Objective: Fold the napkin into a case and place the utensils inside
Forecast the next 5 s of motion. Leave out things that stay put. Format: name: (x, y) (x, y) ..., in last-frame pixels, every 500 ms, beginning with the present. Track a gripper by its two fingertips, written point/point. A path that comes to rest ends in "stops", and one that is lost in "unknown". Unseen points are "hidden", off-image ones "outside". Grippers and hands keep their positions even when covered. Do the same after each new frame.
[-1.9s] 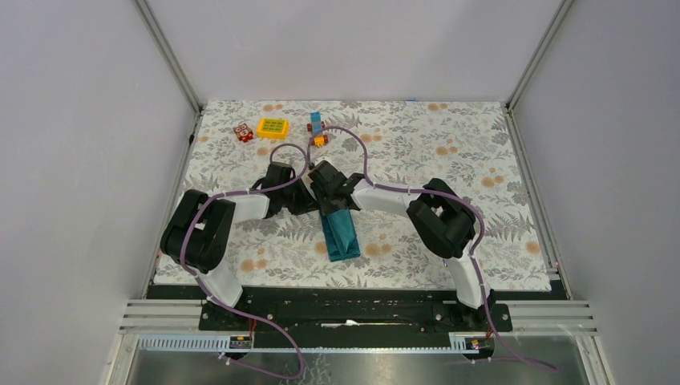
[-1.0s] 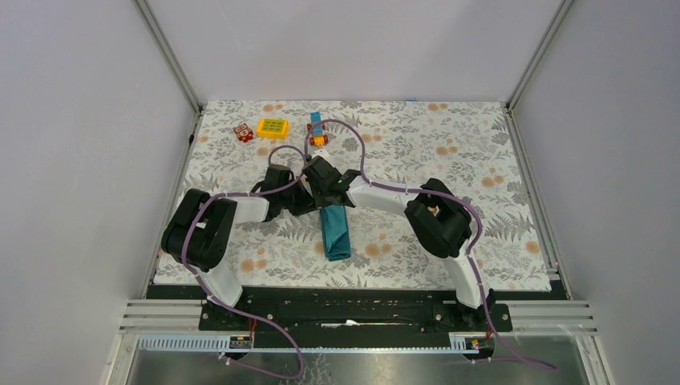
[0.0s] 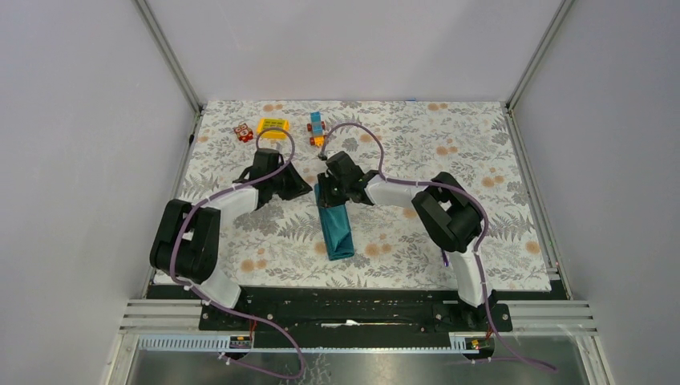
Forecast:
teal folded napkin: (335, 221) (336, 220) (334, 220) (333, 219) (333, 218) (333, 218) (333, 218) (333, 218) (334, 218) (323, 220) (310, 223)
robot's left gripper: (309, 190)/(312, 189) (314, 189)/(316, 187) (316, 190)/(318, 188) (322, 194)/(324, 193) (317, 179)/(319, 178) (322, 189)/(322, 189) (320, 189)/(320, 189) (319, 189)/(319, 189) (318, 189)/(318, 189) (294, 165)/(304, 159) (283, 175)/(293, 169)
robot's right gripper: (319, 205)/(323, 203) (329, 194)/(331, 195) (325, 196)/(325, 196) (325, 194)/(325, 194) (324, 194)/(324, 194) (324, 195)/(326, 195) (313, 219)/(330, 211) (314, 227)/(330, 219) (321, 225)/(326, 222) (318, 226)/(318, 226) (323, 223)/(323, 223)

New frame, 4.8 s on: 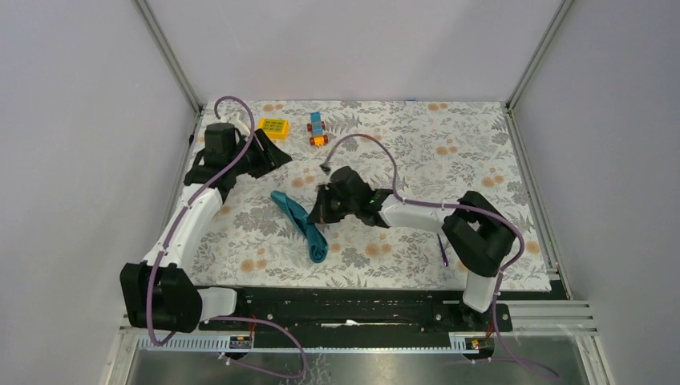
teal folded napkin: (303, 224) (323, 221) (335, 219) (336, 216) (343, 210) (346, 206) (346, 205) (316, 205) (308, 205) (293, 202) (267, 200)
robot's left gripper: (281, 164)/(291, 158) (294, 193)/(304, 187) (317, 192)/(322, 187) (314, 195)/(322, 189) (303, 181)/(318, 174) (316, 198)/(331, 191) (319, 198)/(331, 191) (297, 221)/(306, 210) (269, 196)/(283, 183) (254, 184)/(271, 174) (241, 177)/(261, 170)
robot's right gripper: (309, 220)/(309, 220) (341, 217)/(344, 218) (340, 216)/(347, 215) (356, 239)/(360, 238) (369, 211)/(382, 206) (372, 198)/(395, 197) (366, 223)/(380, 231) (333, 192)/(343, 197) (320, 198)/(336, 203) (307, 211)/(313, 214) (275, 208)/(275, 208)

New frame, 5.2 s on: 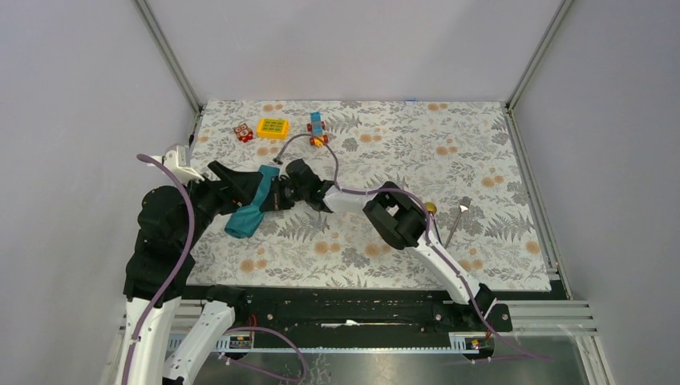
teal folded napkin: (253, 202) (243, 206) (233, 210) stops
iridescent purple spoon: (437, 233) (437, 233) (437, 233) (437, 233) (437, 233) (437, 234) (414, 224) (358, 205) (331, 205) (329, 209) (310, 204)
robot's left gripper: (241, 179)/(261, 171) (241, 179)/(261, 171) (242, 178)/(262, 171) (254, 180)/(275, 173) (289, 202)/(305, 195) (293, 204)/(308, 198) (300, 210)/(313, 202) (321, 201)/(328, 196) (330, 198)/(333, 196) stops
robot's right gripper: (261, 210)/(261, 210) (243, 217)/(243, 217) (244, 216)/(251, 213) (362, 188)/(386, 187) (426, 221)/(446, 223) (433, 228)/(438, 228) (426, 223)/(427, 223) (341, 206)/(342, 206) (327, 203)/(327, 203) (324, 209)/(324, 209) (321, 208)/(321, 208)

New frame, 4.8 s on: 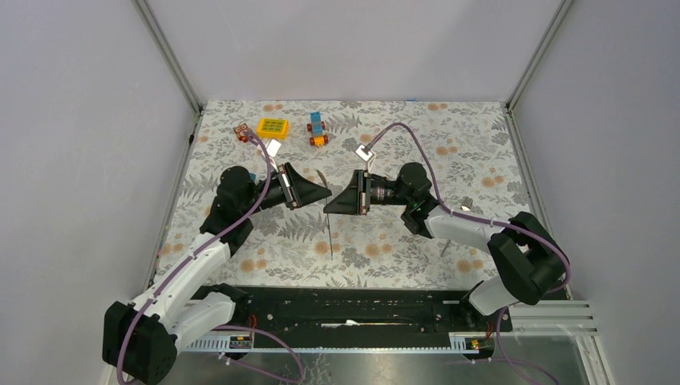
iridescent purple spoon: (327, 212) (291, 196) (254, 181) (235, 174) (234, 176) (235, 186) hidden hidden hidden hidden (227, 212)
robot's left gripper: (329, 191)/(331, 190) (328, 191)/(328, 191) (264, 154)/(264, 154) (238, 159)/(238, 159) (238, 159)/(238, 159) (241, 175)/(241, 175) (237, 185)/(237, 185) (232, 192)/(232, 192) (230, 198)/(230, 198) (228, 201)/(228, 201) (219, 193)/(230, 193)
robot's right gripper: (323, 209)/(323, 209) (320, 207)/(320, 207) (340, 221)/(351, 216) (350, 247)/(361, 242) stops

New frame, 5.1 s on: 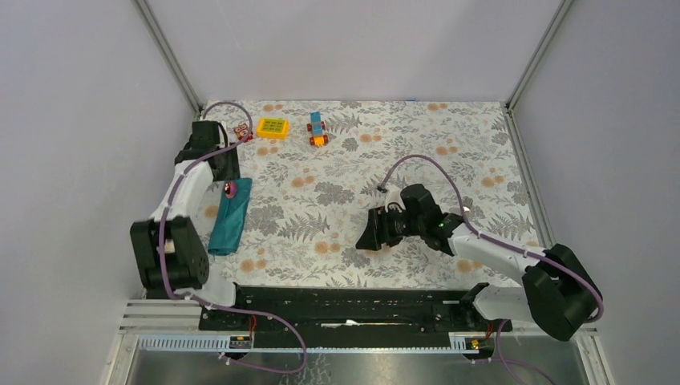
silver fork: (455, 228) (455, 228) (455, 228) (440, 225) (379, 213) (331, 203) (326, 205) (327, 206) (322, 203) (281, 175) (247, 175)
robot's left gripper: (219, 178)/(236, 176) (282, 176)/(302, 180) (294, 197)/(311, 199) (295, 198)/(312, 200) (313, 197)/(322, 194) (330, 191)/(331, 195) (327, 181)/(327, 182) (328, 183)/(328, 183) (330, 185)/(330, 185) (273, 156)/(273, 156) (241, 165)/(241, 165)
robot's right gripper: (357, 245)/(369, 240) (420, 199)/(445, 210) (449, 218)/(465, 226) (454, 231)/(459, 233) (390, 213)/(390, 213) (329, 209)/(329, 209) (327, 214)/(327, 214) (329, 216)/(329, 216) (329, 218)/(329, 218) (351, 223)/(366, 215) (358, 242)/(373, 233)

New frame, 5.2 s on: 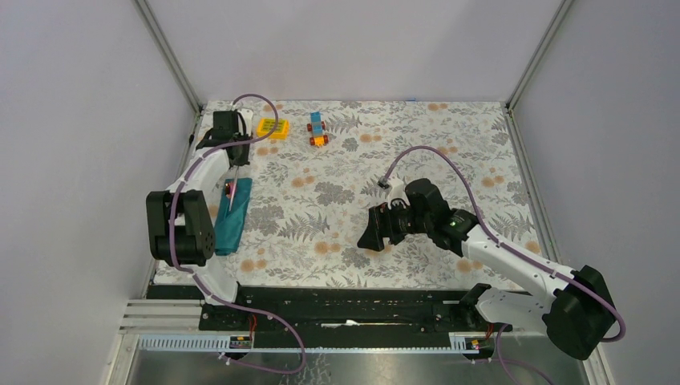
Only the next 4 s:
silver fork: (236, 174) (237, 173) (240, 177) (239, 179) (237, 184) (236, 193) hidden hidden hidden
robot's left gripper: (240, 159)/(240, 159) (240, 157)/(240, 157) (243, 167)/(243, 167) (241, 177)/(241, 177) (239, 186)/(239, 186) (241, 195)/(241, 195) (242, 201)/(242, 201) (239, 206)/(239, 206) (234, 206)/(244, 206)

